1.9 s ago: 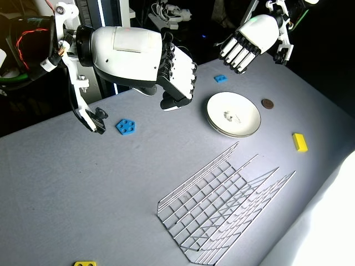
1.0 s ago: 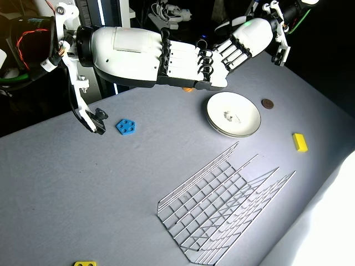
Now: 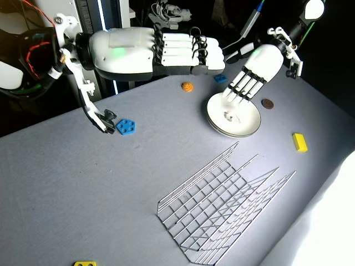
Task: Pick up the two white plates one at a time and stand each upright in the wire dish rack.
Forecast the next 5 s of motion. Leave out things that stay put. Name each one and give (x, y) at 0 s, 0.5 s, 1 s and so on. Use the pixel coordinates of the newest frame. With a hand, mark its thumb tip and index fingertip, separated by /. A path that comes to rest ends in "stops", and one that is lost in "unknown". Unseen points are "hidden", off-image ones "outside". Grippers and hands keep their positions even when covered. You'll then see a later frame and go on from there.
white plate: (234, 114) (234, 114) (234, 114) (234, 114) (229, 115) (225, 116) stops
left robot hand: (157, 66)/(220, 52) (173, 75)/(230, 59) (181, 80)/(233, 65) (185, 96)/(229, 89) (185, 99)/(232, 91) (186, 103)/(235, 94) (188, 112)/(237, 100) (192, 122)/(239, 106) (196, 129)/(243, 111) (202, 131)/(242, 115) (205, 132)/(232, 118)
right robot hand: (225, 61)/(224, 96) (227, 63)/(228, 100) (231, 66)/(230, 103) (234, 70)/(232, 105) (227, 73)/(226, 108) (220, 76)/(220, 111) (219, 78)/(218, 112) stops

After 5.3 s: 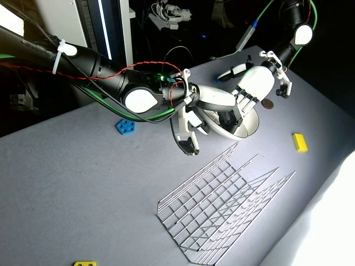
white plate: (222, 115) (221, 112) (228, 108) (231, 105) (234, 101) (239, 98) (238, 98) (237, 98) (238, 101) (245, 114) (250, 130)
left robot hand: (207, 132)/(225, 119) (205, 128)/(222, 115) (215, 114)/(232, 103) (218, 107)/(236, 97) (221, 97)/(242, 92) (226, 84)/(250, 88) (227, 84)/(250, 87) (227, 83)/(250, 87) (229, 86)/(252, 89) (235, 98)/(261, 102) (239, 113)/(267, 118)
right robot hand: (218, 79)/(217, 113) (219, 78)/(219, 112) (228, 63)/(237, 99) (237, 52)/(250, 88) (246, 46)/(257, 84) (252, 42)/(261, 84) (253, 41)/(261, 84) (254, 41)/(261, 84) (252, 42)/(259, 85) (243, 46)/(252, 83) (233, 51)/(242, 85)

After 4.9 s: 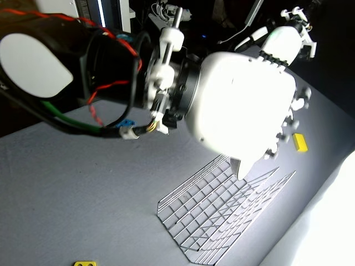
white plate: (250, 125) (253, 150) (242, 170) (233, 187) (230, 191) (229, 197) (225, 205) (225, 207) stops
left robot hand: (240, 108)/(267, 113) (237, 131)/(268, 138) (231, 146)/(258, 158) (228, 158)/(251, 176) (226, 161)/(248, 180) (223, 168)/(246, 186) (220, 179)/(242, 194) (221, 184)/(243, 199) (222, 187)/(246, 204) (226, 180)/(255, 195) (233, 158)/(275, 165)
right robot hand: (235, 50)/(246, 83) (225, 54)/(226, 93) (225, 62)/(229, 101) (229, 69)/(236, 107) (232, 72)/(241, 109) (233, 73)/(242, 111) (235, 74)/(245, 111) stops

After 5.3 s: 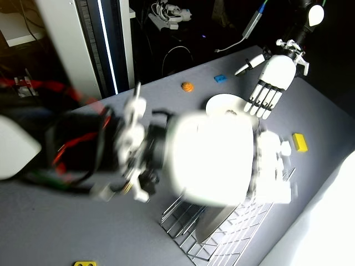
white plate: (232, 116) (235, 115) (244, 117) (245, 117) (245, 117) (244, 117) (245, 117) (243, 115) (238, 112) (235, 113) (242, 116)
left robot hand: (237, 145)/(287, 147) (199, 115)/(279, 101) (194, 117)/(260, 107) (202, 120)/(260, 110) (208, 124)/(262, 116) (217, 123)/(266, 112) (224, 126)/(257, 116) (227, 125)/(247, 117) (223, 118)/(244, 111) (221, 112)/(243, 110) (230, 106)/(251, 111)
right robot hand: (235, 74)/(245, 111) (234, 75)/(242, 112) (232, 76)/(242, 112) (232, 77)/(241, 112) (231, 77)/(241, 112) (231, 77)/(241, 112) (231, 77)/(241, 112) (231, 76)/(241, 112) (234, 74)/(245, 112) (242, 70)/(255, 109) (242, 68)/(254, 107)

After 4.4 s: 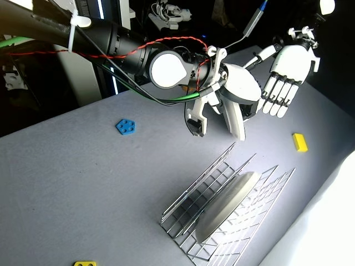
white plate: (227, 207) (227, 207) (227, 207) (227, 207) (227, 207) (227, 207) (227, 208) (225, 216) (226, 224) (223, 234) (219, 240)
white plate: (234, 112) (240, 115) (249, 118) (250, 121) (249, 129) (247, 139) (242, 151) (233, 163) (230, 167) stops
left robot hand: (220, 114)/(241, 110) (228, 107)/(250, 111) (237, 106)/(259, 111) (240, 108)/(263, 114) (238, 116)/(263, 122) (236, 124)/(261, 132) (231, 134)/(256, 144) (225, 139)/(247, 155) (222, 139)/(250, 160) (232, 134)/(271, 165) (241, 126)/(289, 167)

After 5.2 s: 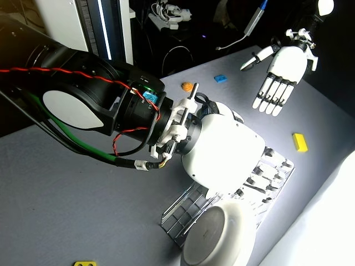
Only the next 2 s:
left robot hand: (242, 123)/(292, 166) (242, 121)/(294, 163) (240, 121)/(294, 152) (234, 123)/(292, 130) (213, 114)/(285, 99)
right robot hand: (241, 69)/(254, 108) (238, 66)/(249, 105) (233, 62)/(243, 100) (226, 54)/(232, 91) (218, 46)/(221, 84)

